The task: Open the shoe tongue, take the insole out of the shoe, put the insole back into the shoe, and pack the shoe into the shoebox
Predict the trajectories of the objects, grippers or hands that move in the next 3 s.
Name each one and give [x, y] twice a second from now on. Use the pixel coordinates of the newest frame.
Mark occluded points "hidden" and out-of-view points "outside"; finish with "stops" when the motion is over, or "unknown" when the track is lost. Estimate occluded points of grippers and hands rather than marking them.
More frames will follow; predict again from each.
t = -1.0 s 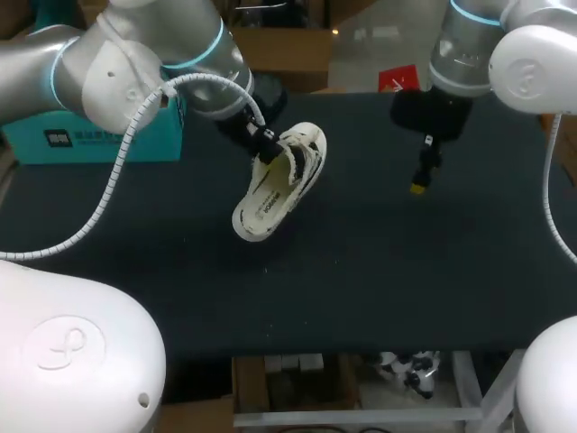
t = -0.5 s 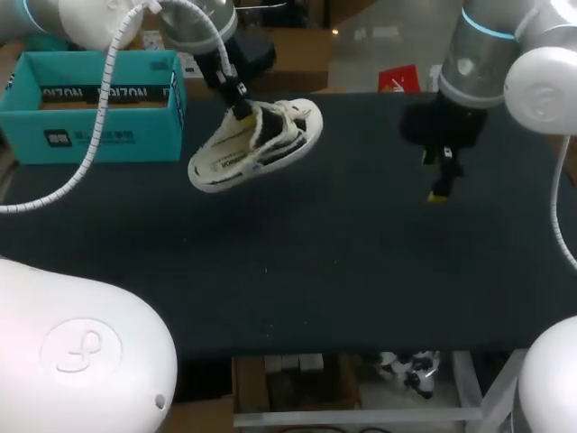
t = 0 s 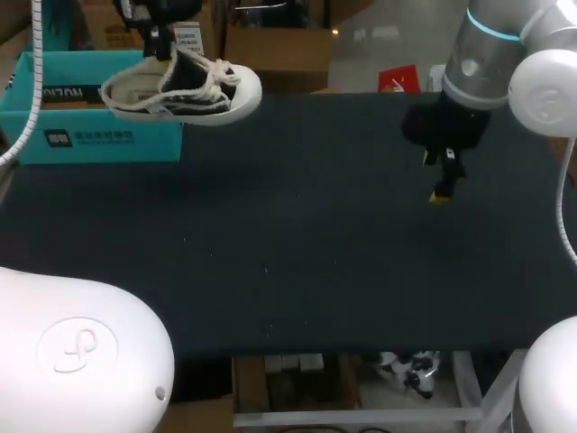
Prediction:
black and white canvas sneaker: [183, 90] [108, 63] [71, 62] [73, 75] [95, 93] [102, 101] [105, 105]
robot's left gripper: [176, 58] [98, 30] [48, 26] [56, 46] [80, 70] [100, 86] [104, 59]

